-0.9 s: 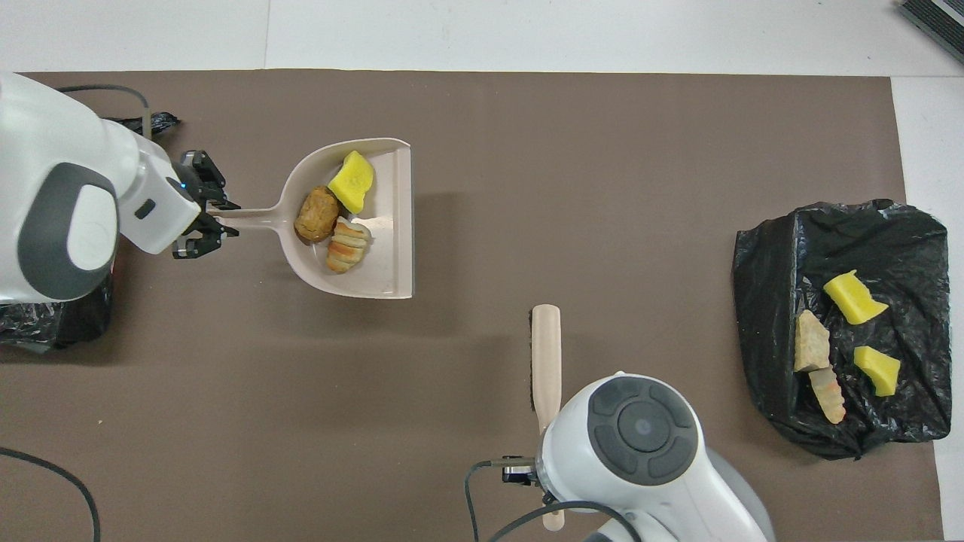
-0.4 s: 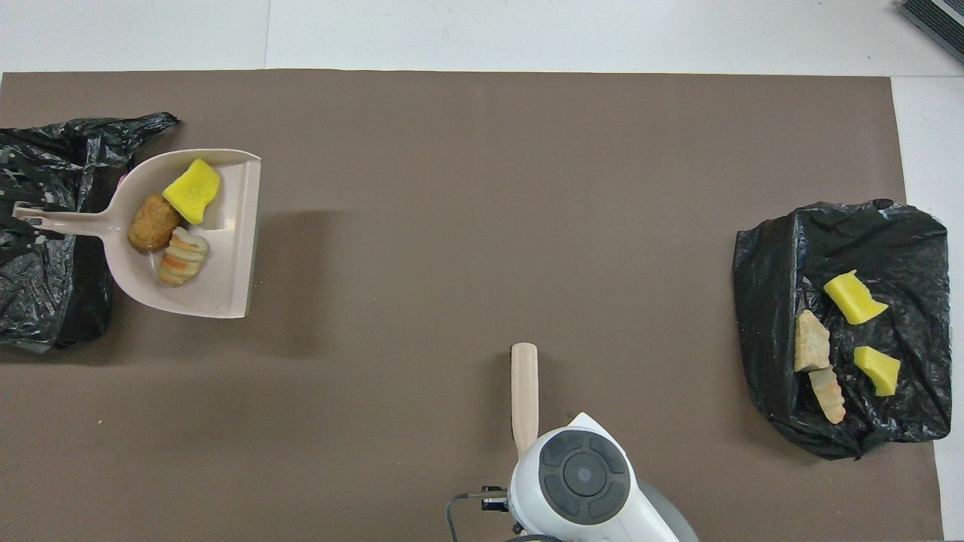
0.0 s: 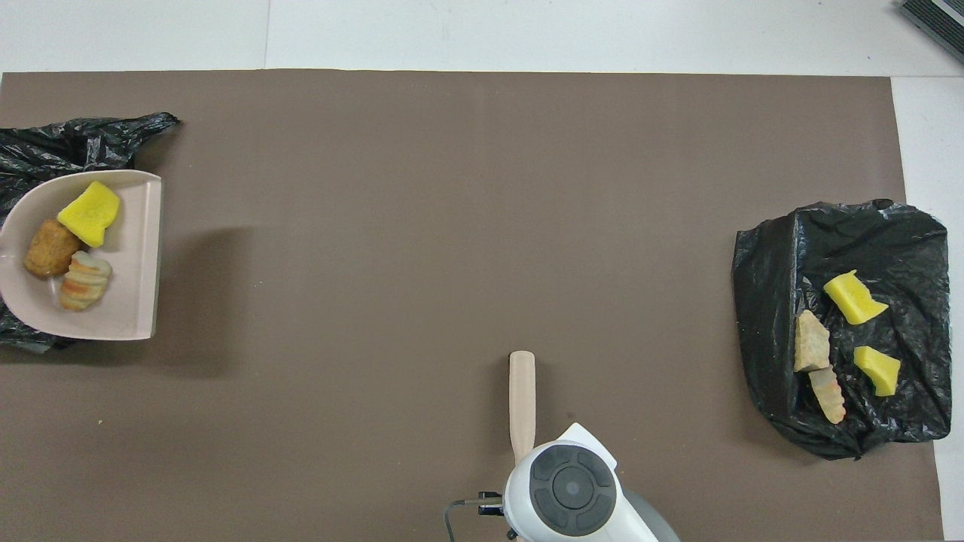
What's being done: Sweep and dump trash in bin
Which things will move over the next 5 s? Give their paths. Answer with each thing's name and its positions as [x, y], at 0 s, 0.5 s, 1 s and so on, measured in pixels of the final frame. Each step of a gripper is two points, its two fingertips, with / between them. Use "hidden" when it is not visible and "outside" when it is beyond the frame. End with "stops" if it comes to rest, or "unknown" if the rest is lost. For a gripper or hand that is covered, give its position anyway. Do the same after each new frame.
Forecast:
beige dustpan: [68, 254] [2, 260] [0, 228] hidden hidden [18, 233] [116, 227] [268, 224] [408, 230] [492, 244] [522, 252]
yellow sponge piece: [89, 212] [3, 217] hidden [53, 158] [51, 157] [51, 157] [51, 157] hidden [51, 157] stops
brown nugget: [51, 248] hidden hidden [56, 194] [56, 193] hidden [56, 193] hidden [56, 193] stops
pale striped pastry piece: [84, 282] [2, 286] hidden [48, 271] [51, 271] hidden [45, 271] hidden [42, 271] stops
robot's left gripper: outside outside outside outside outside outside outside [159, 282]/[148, 261] [347, 321]/[329, 308] [475, 332]/[456, 326] [514, 337]/[495, 332]
robot's right gripper: [534, 507]/[517, 507] [531, 507]/[511, 507] [541, 490]/[482, 488] [577, 405]/[515, 398] [667, 321]/[598, 314] [731, 271]/[657, 259] [726, 272]/[650, 261] [768, 271]/[684, 259] [887, 281]/[793, 271] [958, 284]/[867, 270] [955, 300]/[864, 287]

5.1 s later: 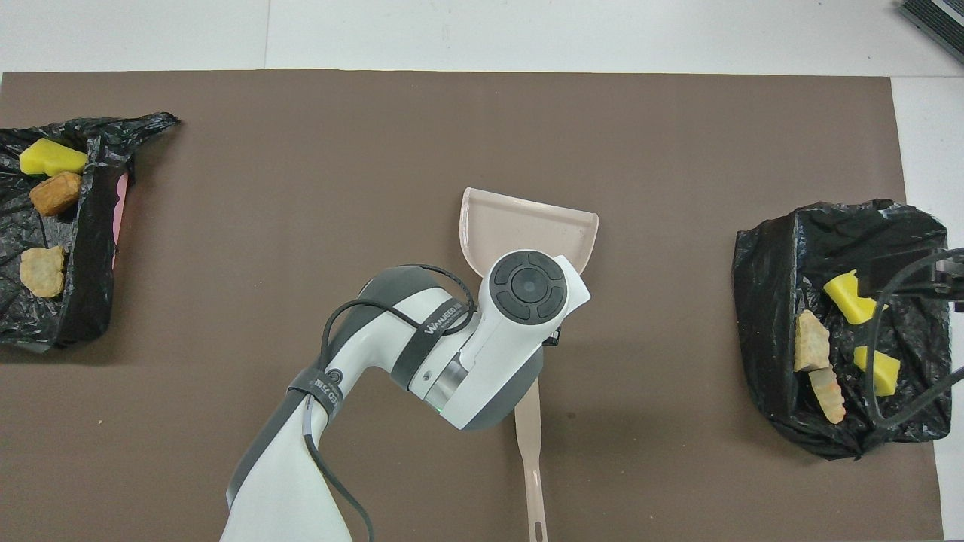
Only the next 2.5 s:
robot's left gripper: [517, 334]/[494, 328] [465, 263]/[403, 260] [338, 211]/[273, 207] [171, 206]/[99, 199] [56, 247]/outside [45, 270]/outside

